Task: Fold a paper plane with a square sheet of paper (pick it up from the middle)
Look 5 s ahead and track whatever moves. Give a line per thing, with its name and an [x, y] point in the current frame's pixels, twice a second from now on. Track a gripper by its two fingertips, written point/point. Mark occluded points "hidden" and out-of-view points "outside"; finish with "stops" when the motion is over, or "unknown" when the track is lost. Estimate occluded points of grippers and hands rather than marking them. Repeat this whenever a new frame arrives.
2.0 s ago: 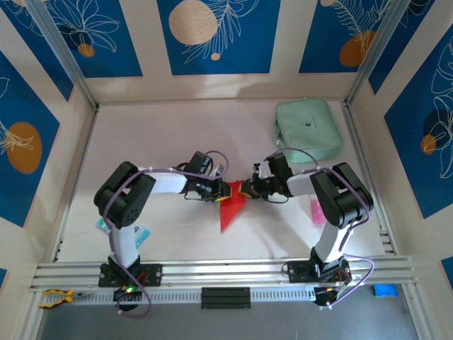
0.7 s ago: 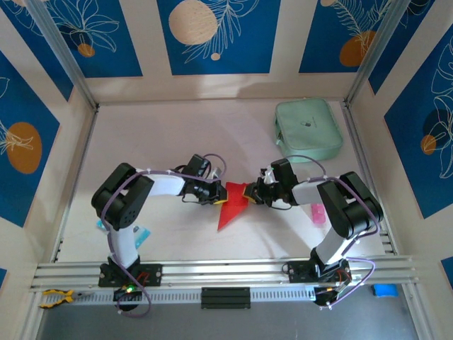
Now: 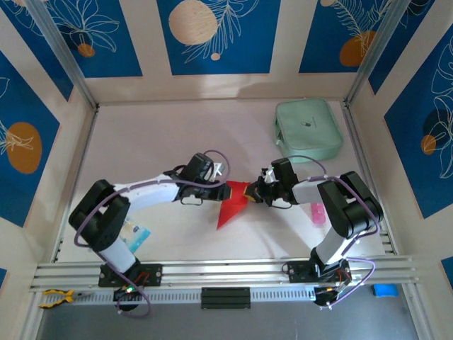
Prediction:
robot's left gripper: [221, 195]/[229, 195] [227, 212]/[237, 222] [223, 210]/[231, 218] [223, 211]/[228, 216] [224, 211]/[229, 216] [224, 212]/[229, 216] stops
robot's right gripper: [245, 194]/[245, 194] [245, 191]/[246, 192] [245, 192]/[245, 192] [245, 192]/[246, 192] [246, 192]/[246, 192] [246, 192]/[246, 192] [246, 192]/[246, 193] [250, 188]/[253, 192] [252, 187]/[257, 194] [243, 192]/[247, 197] [245, 194]/[245, 194]

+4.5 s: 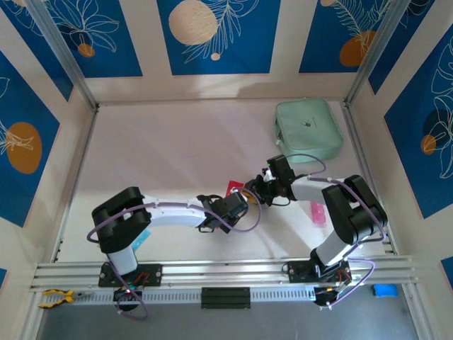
robot's right gripper: [243, 193]/[247, 197] [245, 194]/[245, 194] [245, 194]/[245, 194] [245, 193]/[245, 194] [251, 187]/[255, 193] [258, 187]/[263, 193] [255, 189]/[259, 194] [245, 195]/[247, 197] [238, 198]/[239, 198] [231, 199]/[232, 199] [230, 198]/[231, 199]

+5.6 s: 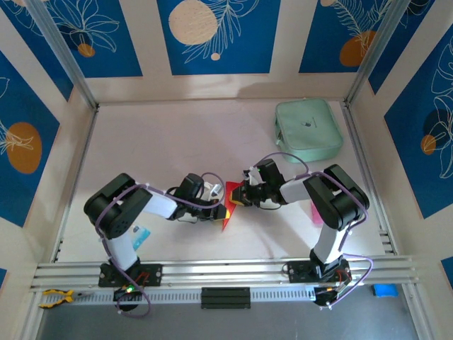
robot's left gripper: [228, 216]/[228, 216] [227, 216]/[228, 216] [226, 220]/[226, 220] [225, 223]/[226, 223] [224, 226]/[224, 226] [223, 228]/[224, 228] [223, 230]/[223, 230] [217, 237]/[219, 237] [227, 216]/[228, 217] [233, 215]/[234, 215] [229, 223]/[230, 223]

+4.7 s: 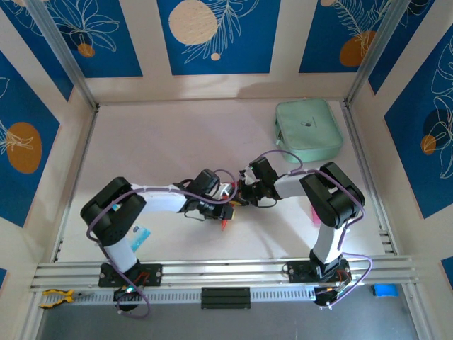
robot's left gripper: [232, 218]/[233, 218] [230, 224]/[231, 224] [225, 234]/[226, 234] [229, 212]/[229, 212] [234, 211]/[235, 211] [231, 217]/[231, 217] [224, 228]/[225, 228] [223, 224]/[223, 224] [233, 210]/[234, 210] [231, 212]/[231, 212] [230, 214]/[230, 214]

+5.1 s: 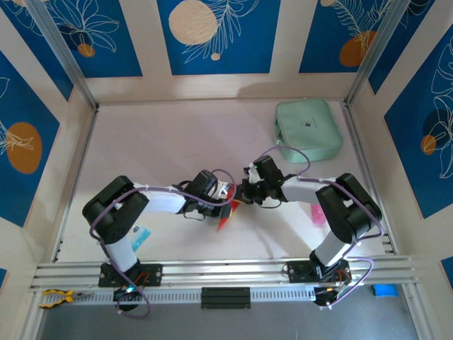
robot's left gripper: [229, 214]/[230, 214] [229, 213]/[229, 214] [229, 214]/[229, 214] [229, 213]/[229, 213] [229, 213]/[229, 213] [228, 214]/[229, 214] [238, 203]/[239, 203] [233, 212]/[235, 212] [223, 220]/[225, 220] [220, 222]/[220, 223] [220, 222]/[220, 222]
robot's right gripper: [233, 197]/[234, 198] [236, 200]/[237, 200] [243, 192]/[244, 193] [249, 187]/[250, 188] [252, 180]/[253, 180] [245, 191]/[246, 192] [245, 192]/[246, 192] [245, 192]/[246, 192] [245, 192]/[246, 192] [245, 191]/[246, 192] [231, 197]/[232, 197]

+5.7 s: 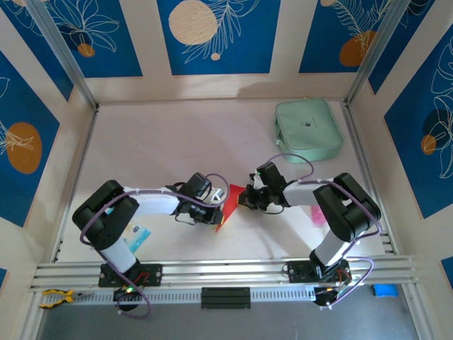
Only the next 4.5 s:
robot's left gripper: [221, 222]/[222, 222] [221, 222]/[222, 222] [222, 222]/[223, 222] [223, 221]/[224, 221] [221, 211]/[224, 211] [220, 211]/[223, 211] [222, 213]/[226, 212] [224, 213]/[229, 213] [228, 213]/[229, 213] [222, 203]/[223, 203]
robot's right gripper: [239, 202]/[239, 202] [235, 196]/[235, 196] [251, 186]/[252, 187] [252, 176]/[254, 177] [243, 197]/[248, 200] [242, 202]/[247, 205] [242, 204]/[246, 206] [242, 205]/[244, 206] [238, 203]/[239, 204] [237, 197]/[241, 199]

